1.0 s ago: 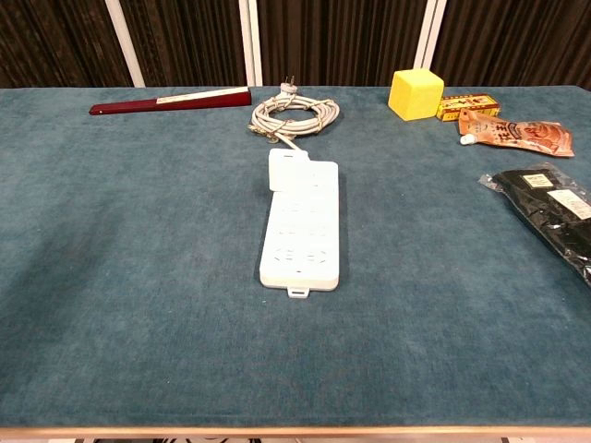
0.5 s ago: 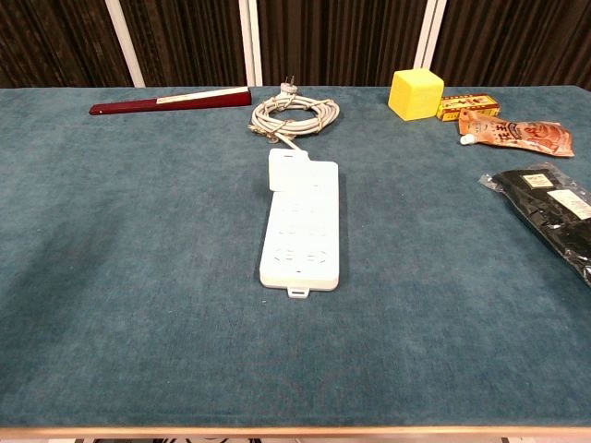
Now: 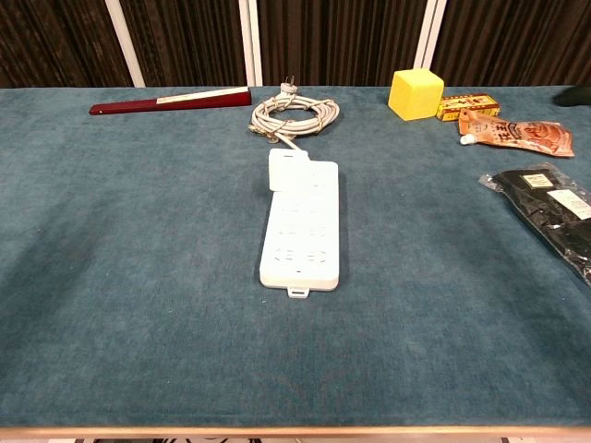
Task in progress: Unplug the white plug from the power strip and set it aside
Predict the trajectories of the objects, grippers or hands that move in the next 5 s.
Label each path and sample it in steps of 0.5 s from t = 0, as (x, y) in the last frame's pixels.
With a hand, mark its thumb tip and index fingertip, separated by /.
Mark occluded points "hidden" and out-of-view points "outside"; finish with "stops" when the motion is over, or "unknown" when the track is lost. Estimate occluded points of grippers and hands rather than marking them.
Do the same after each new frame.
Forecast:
left robot hand: outside outside (0, 175)/(30, 50) (113, 158)/(148, 55) (199, 168)/(227, 96) (249, 177)/(258, 132) (265, 183)/(272, 143) (278, 188)/(283, 152) (282, 194)/(286, 155) (284, 192)/(287, 156) (297, 188)/(299, 154)
right robot hand: (589, 203)/(554, 101) (388, 258)/(334, 163) (328, 310)/(280, 231) (321, 321)/(278, 250) (324, 327)/(283, 260) (325, 328)/(286, 263) (328, 329)/(288, 264) (332, 327)/(293, 262) (336, 324)/(297, 259) (336, 321)/(296, 258) (339, 320)/(301, 256)

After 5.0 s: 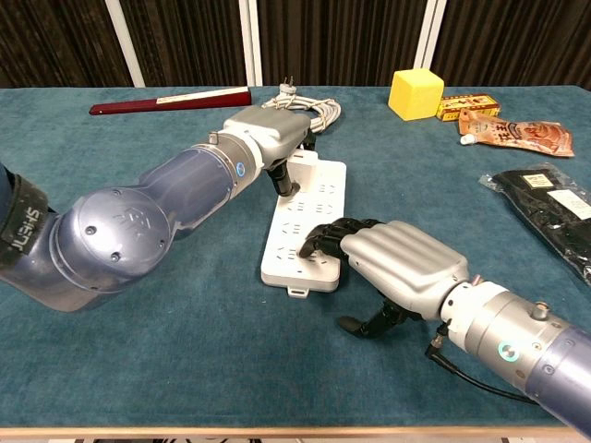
white plug adapter: (297, 172) (286, 173) (299, 173) (290, 172) (298, 168) (302, 148) (287, 117) (231, 133) (182, 171) (149, 197) (146, 194)
left robot hand: (297, 188)/(299, 154) (288, 192)/(289, 156) (299, 188)/(301, 154) (290, 190)/(292, 155) (297, 183)/(299, 147) (301, 163)/(304, 125) (286, 134)/(286, 96) (230, 149)/(232, 111) (184, 181)/(187, 143) (154, 194)/(157, 149) (108, 161)/(117, 102)
right robot hand: (339, 320)/(301, 256) (339, 322)/(302, 258) (341, 323)/(305, 258) (340, 323)/(304, 258) (342, 321)/(306, 256) (344, 320)/(308, 255) (347, 308)/(310, 243) (346, 273)/(310, 203) (350, 269)/(314, 197) (367, 256)/(330, 179) (450, 211)/(417, 109)

